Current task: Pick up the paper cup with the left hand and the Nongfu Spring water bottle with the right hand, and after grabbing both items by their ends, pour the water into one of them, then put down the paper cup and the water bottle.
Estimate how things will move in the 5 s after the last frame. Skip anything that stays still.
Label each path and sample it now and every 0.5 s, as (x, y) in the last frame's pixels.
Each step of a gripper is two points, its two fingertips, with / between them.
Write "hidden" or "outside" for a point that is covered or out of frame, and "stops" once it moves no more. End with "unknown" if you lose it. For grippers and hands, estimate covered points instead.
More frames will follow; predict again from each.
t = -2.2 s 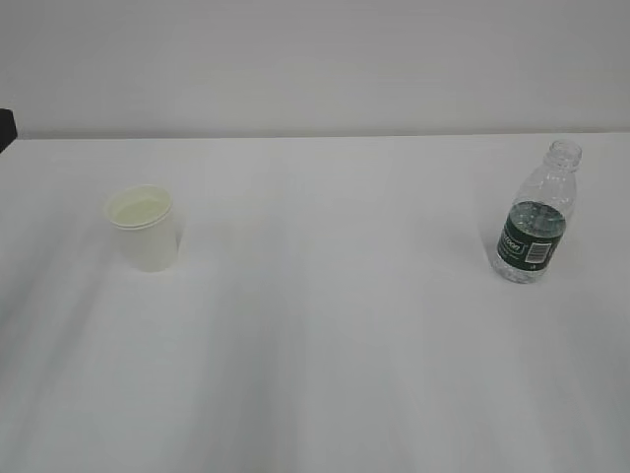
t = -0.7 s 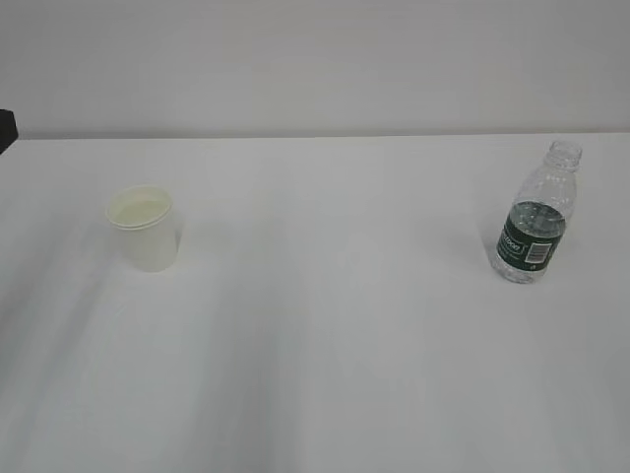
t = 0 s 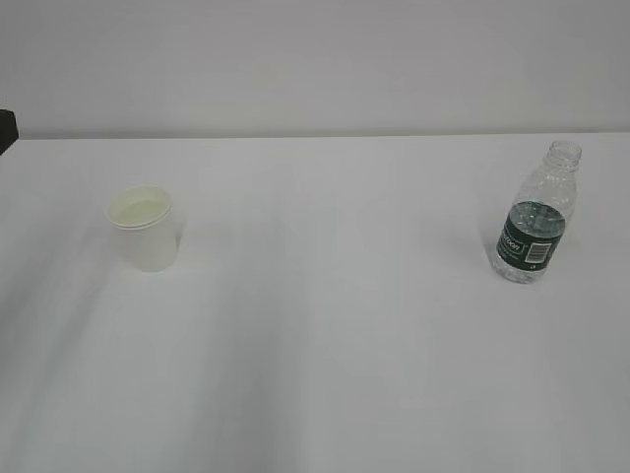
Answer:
robot's left gripper: outside/(2, 108) outside/(3, 108) outside/(3, 108) outside/(3, 109) outside/(3, 109) outside/(3, 109) outside/(5, 119) outside/(4, 90) outside outside outside

